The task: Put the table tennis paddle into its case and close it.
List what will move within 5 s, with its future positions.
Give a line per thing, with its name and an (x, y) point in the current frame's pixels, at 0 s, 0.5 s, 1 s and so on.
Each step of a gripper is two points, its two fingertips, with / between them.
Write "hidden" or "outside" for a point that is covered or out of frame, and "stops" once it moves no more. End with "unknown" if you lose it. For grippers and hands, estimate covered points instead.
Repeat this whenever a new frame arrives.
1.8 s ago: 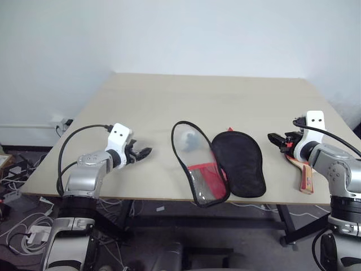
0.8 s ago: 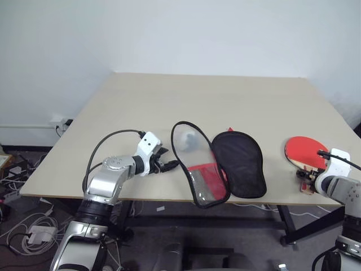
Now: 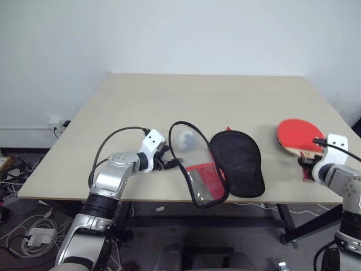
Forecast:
red table tennis paddle: (301, 144) (244, 148) (242, 153) (235, 156) (235, 156) (236, 156) (237, 157) (238, 157) stops
red and black paddle case: (219, 164) (219, 164) (219, 164) (219, 164) (227, 163) (234, 163) (239, 163) (240, 163) stops
left gripper: (184, 160)/(171, 147) (185, 159)/(173, 147) (186, 158)/(173, 145) (186, 158)/(173, 145) (209, 156)/(194, 143) (232, 154)/(216, 141) (234, 157)/(219, 149) (234, 159)/(219, 158) (234, 161)/(220, 167) (234, 165)/(222, 173) (235, 170)/(226, 175)
right gripper: (298, 160)/(304, 158) (245, 165)/(252, 163) (241, 171)/(249, 168) (235, 173)/(243, 170) (257, 138)/(263, 138) (279, 104)/(284, 106) (277, 107)/(284, 108) (269, 132)/(281, 130) (262, 156)/(278, 153) (261, 164)/(280, 161) (266, 161)/(285, 159)

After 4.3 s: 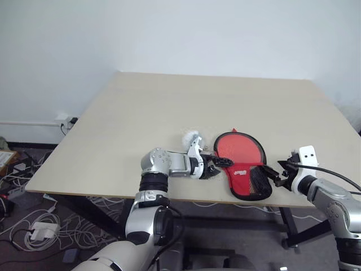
red table tennis paddle: (240, 158) (241, 158) (241, 158) (246, 177) (252, 185) stops
red and black paddle case: (243, 164) (243, 164) (243, 164) (248, 185) (253, 192) stops
blue-gray plush zipper charm: (193, 141) (193, 141) (193, 142) (201, 150) (212, 155) (211, 155) (211, 155) (212, 156) (213, 156) (214, 154) (217, 139)
left gripper: (234, 163)/(221, 172) (235, 168)/(224, 174) (236, 173)/(228, 176) (240, 196)/(234, 198) (249, 207)/(242, 209) (235, 194)/(227, 194) (213, 159)/(208, 155) (217, 152)/(209, 147) (217, 153)/(210, 148) (214, 148)/(210, 146) (216, 134)/(212, 132)
right gripper: (259, 165)/(278, 161) (264, 162)/(283, 159) (269, 159)/(289, 158) (270, 154)/(290, 152) (272, 154)/(292, 152) (271, 151)/(292, 150) (231, 167)/(247, 160) (230, 167)/(243, 162) (233, 165)/(241, 162) (234, 166)/(242, 163) (231, 168)/(240, 164)

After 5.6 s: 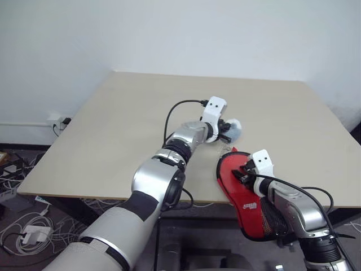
red table tennis paddle: (250, 185) (250, 185) (248, 185) (249, 185) (249, 185) (249, 185) (250, 186) (252, 187) (255, 187) (258, 188) (262, 193)
red and black paddle case: (252, 194) (251, 194) (250, 193) (251, 193) (252, 194) (252, 194) (252, 194) (253, 195) (257, 196) (260, 197) (264, 202)
blue-gray plush zipper charm: (231, 130) (242, 134) (242, 138) (242, 140) (242, 141) (243, 141) (244, 142) (256, 150) (280, 169) (303, 188) (320, 209)
left gripper: (231, 126)/(227, 124) (245, 130)/(240, 127) (251, 133)/(244, 127) (235, 152)/(230, 144) (238, 174)/(233, 163) (247, 180)/(241, 168) (248, 181)/(242, 169) (249, 183)/(244, 170) (252, 183)/(246, 171) (254, 184)/(249, 171) (255, 185)/(249, 172)
right gripper: (232, 171)/(240, 167) (231, 171)/(239, 167) (231, 178)/(239, 173) (242, 158)/(251, 155) (242, 138)/(255, 137) (237, 137)/(250, 135) (239, 140)/(246, 136) (251, 148)/(257, 145) (276, 165)/(282, 163) (302, 182)/(307, 182) (317, 203)/(323, 203)

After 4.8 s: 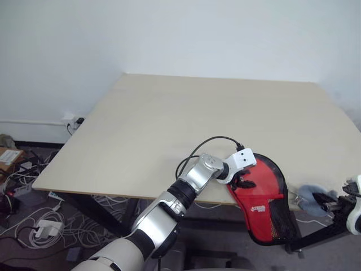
red table tennis paddle: (260, 189) (262, 195) (257, 195) stops
red and black paddle case: (262, 198) (263, 204) (258, 204) stops
blue-gray plush zipper charm: (315, 200) (317, 213) (305, 212) (299, 213) (300, 214) hidden hidden hidden (284, 227) (284, 226) (292, 229)
right gripper: (312, 193)/(318, 193) (315, 208)/(321, 207) (303, 209)/(308, 207) (293, 208)/(302, 203) (287, 197)/(303, 189) (290, 204)/(306, 197) (293, 237)/(307, 226) (284, 229)/(293, 217) (277, 224)/(284, 213) (278, 221)/(283, 214) (290, 232)/(295, 227)

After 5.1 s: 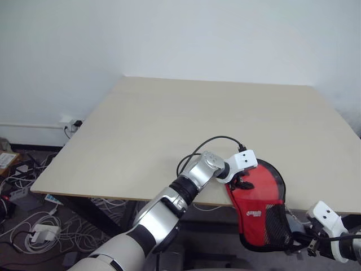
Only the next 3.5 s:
blue-gray plush zipper charm: (293, 229) (296, 250) (299, 267) (298, 260) (307, 259) (309, 254) (276, 262) (267, 263)
left gripper: (254, 187)/(249, 174) (255, 187)/(249, 174) (255, 187)/(250, 174) (254, 186)/(249, 173) (248, 181)/(242, 168) (237, 175)/(231, 163) (229, 177)/(224, 165) (200, 186)/(199, 172)
right gripper: (292, 234)/(298, 230) (296, 257)/(302, 249) (301, 270)/(306, 266) (305, 269)/(310, 260) (315, 269)/(320, 260) (314, 254)/(323, 240) (292, 214)/(307, 191) (270, 167)/(290, 150)

